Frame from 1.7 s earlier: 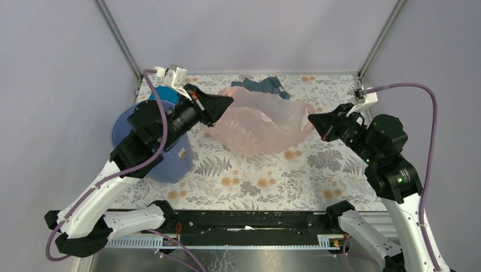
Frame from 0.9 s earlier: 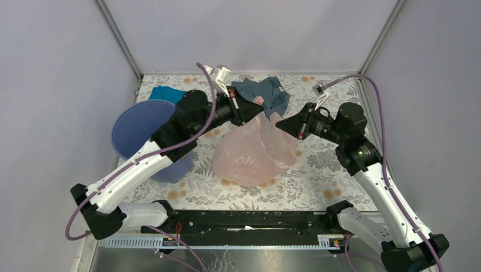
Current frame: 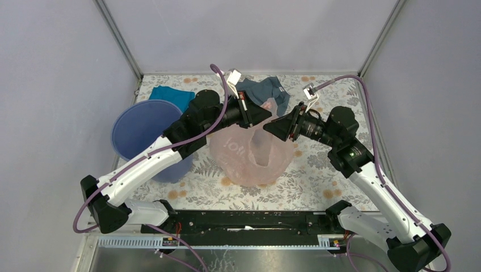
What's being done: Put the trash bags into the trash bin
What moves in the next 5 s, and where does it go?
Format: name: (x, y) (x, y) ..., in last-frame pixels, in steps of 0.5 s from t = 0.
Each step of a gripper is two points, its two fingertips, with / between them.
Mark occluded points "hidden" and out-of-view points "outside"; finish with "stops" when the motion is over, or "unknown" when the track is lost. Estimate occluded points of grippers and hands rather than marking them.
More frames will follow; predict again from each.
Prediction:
pink plastic trash bag: (252, 147) (252, 148) (250, 147) (263, 145) (306, 145) (319, 143) (323, 141) (342, 139) (351, 108) (271, 69) (248, 79)
blue trash bin: (151, 141) (151, 141) (151, 141) (151, 141) (151, 141) (161, 141) (219, 146) (243, 148) (249, 148) stops
robot's left gripper: (271, 113)/(271, 113) (273, 114)/(273, 114) (265, 114)/(274, 115) (187, 111)/(213, 110) (183, 127)/(193, 126) (193, 129)/(195, 129) (256, 150)/(257, 151) (277, 159)/(286, 167) (251, 155)/(264, 178) (212, 149)/(227, 168) (171, 138)/(185, 148)
robot's right gripper: (263, 126)/(267, 123) (253, 127)/(261, 122) (261, 120)/(261, 120) (285, 122)/(285, 122) (310, 119)/(310, 119) (326, 115)/(326, 115) (337, 113)/(337, 113) (377, 109)/(377, 109) (342, 59)/(342, 59) (263, 29)/(263, 29) (324, 83)/(324, 83)

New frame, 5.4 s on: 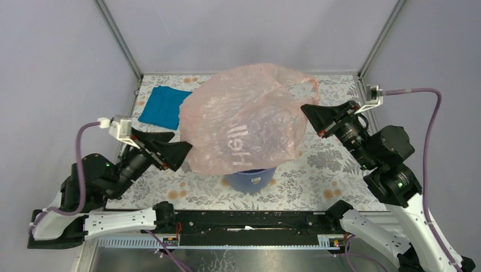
pink plastic trash bag: (245, 120) (275, 118) (270, 117) (267, 120) (266, 120) (259, 128) (255, 135) (253, 144) (246, 144) (247, 141) (252, 140)
robot's left gripper: (176, 133)/(195, 141) (225, 135)/(249, 144) (228, 138)/(251, 142) (215, 148)/(237, 157) (214, 117)/(234, 124) (239, 154)/(251, 163) (215, 128)/(235, 143) (218, 98)/(244, 107) (215, 93)/(240, 96) (201, 137)/(223, 134) (214, 139)/(229, 138)
robot's right gripper: (303, 104)/(303, 104) (316, 105)/(316, 105) (282, 115)/(282, 115) (289, 118)/(289, 118) (282, 119)/(282, 119) (270, 115)/(270, 115) (261, 128)/(261, 128) (254, 152)/(254, 152) (235, 129)/(235, 129) (246, 127)/(246, 127) (253, 123)/(253, 123)

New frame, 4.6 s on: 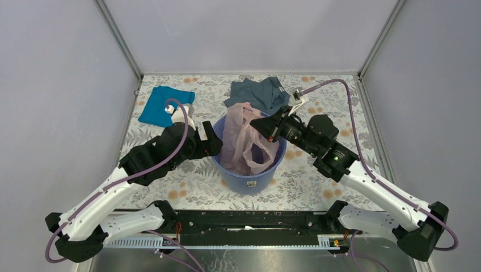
pink plastic trash bag: (248, 141) (254, 140) (262, 140) (262, 139) (262, 141) (263, 141) (263, 143) (264, 144) (262, 144) stops
blue trash bin: (248, 150) (254, 149) (261, 148) stops
robot's left gripper: (198, 145)/(221, 142) (223, 134)/(236, 134) (214, 131)/(236, 132) (245, 110)/(261, 108) (262, 110)/(272, 106) (258, 109)/(258, 109) (250, 120)/(250, 120) (255, 125)/(255, 125) (243, 123)/(243, 123) (207, 136)/(207, 136) (197, 148)/(197, 148)
robot's right gripper: (251, 121)/(251, 121) (257, 123)/(257, 123) (262, 122)/(262, 122) (260, 117)/(260, 117) (257, 122)/(257, 122) (257, 134)/(272, 124) (266, 127)/(282, 119) (248, 140)/(258, 136) (268, 132)/(268, 132) (307, 144)/(307, 144) (333, 151)/(333, 152)

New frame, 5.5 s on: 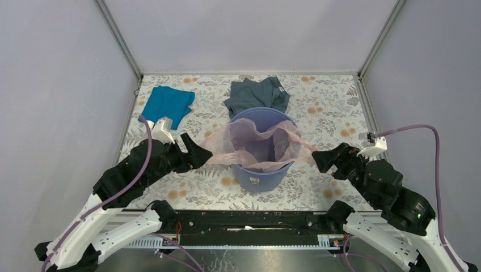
pink plastic trash bag: (259, 145) (259, 144) (259, 145) (260, 149) (259, 155) stops
robot's left gripper: (195, 156)/(212, 153) (214, 158)/(226, 153) (221, 157)/(221, 157) (218, 168)/(218, 168) (219, 173)/(219, 173) (206, 170)/(221, 168) (181, 154)/(201, 153) (195, 145)/(214, 145) (208, 141)/(220, 142) stops
robot's right gripper: (313, 152)/(330, 155) (291, 151)/(304, 155) (295, 155)/(296, 155) (307, 167)/(307, 167) (309, 171)/(311, 171) (302, 164)/(318, 163) (295, 166)/(312, 151) (285, 150)/(305, 133) (272, 155)/(287, 133) (267, 147)/(285, 126) (282, 133)/(292, 126)

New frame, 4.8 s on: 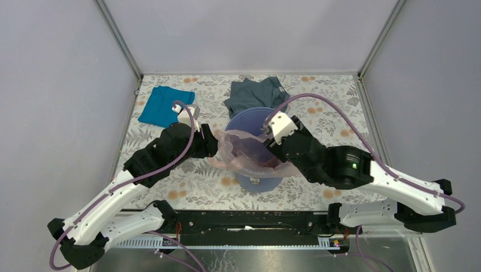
pink plastic trash bag: (256, 155) (258, 152) (259, 147) (260, 141) (259, 140) (259, 140) (259, 140) (260, 140) (264, 140) stops
robot's left gripper: (209, 142)/(220, 143) (213, 140)/(216, 140) (212, 137)/(212, 137) (212, 132)/(212, 132) (214, 138)/(214, 138) (224, 144)/(224, 144) (229, 156)/(229, 156) stops
robot's right gripper: (277, 140)/(291, 127) (286, 125)/(287, 124) (288, 113)/(288, 113) (288, 103)/(288, 103) (285, 98)/(285, 98) (292, 108)/(293, 108) (291, 115)/(314, 112) (281, 122)/(296, 121) (301, 133)/(302, 133) (313, 150)/(313, 150) (306, 147)/(308, 147)

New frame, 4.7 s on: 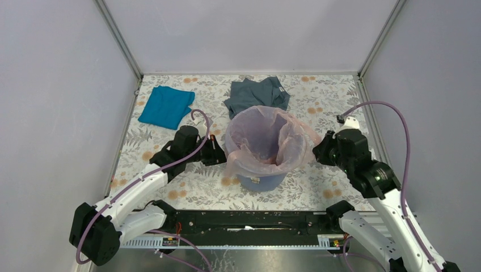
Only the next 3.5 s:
pink plastic trash bag: (268, 141) (265, 142) (262, 143) (249, 143) (238, 143) (192, 148) (177, 150) (175, 150)
blue trash bin: (263, 147) (263, 147) (262, 147) (249, 147) (238, 147) (192, 151) (177, 153) (176, 153)
robot's left gripper: (231, 159)/(231, 159) (231, 159)/(231, 159) (230, 161)/(230, 161) (212, 163)/(217, 161) (172, 158)/(188, 148) (120, 134)/(138, 125) (138, 126)/(159, 122) (146, 113)/(168, 109)
robot's right gripper: (314, 149)/(315, 149) (301, 152)/(303, 152) (289, 163)/(292, 164) (278, 161)/(286, 163) (268, 155)/(280, 158) (228, 160)/(242, 161) (219, 156)/(234, 155) (264, 141)/(284, 135)

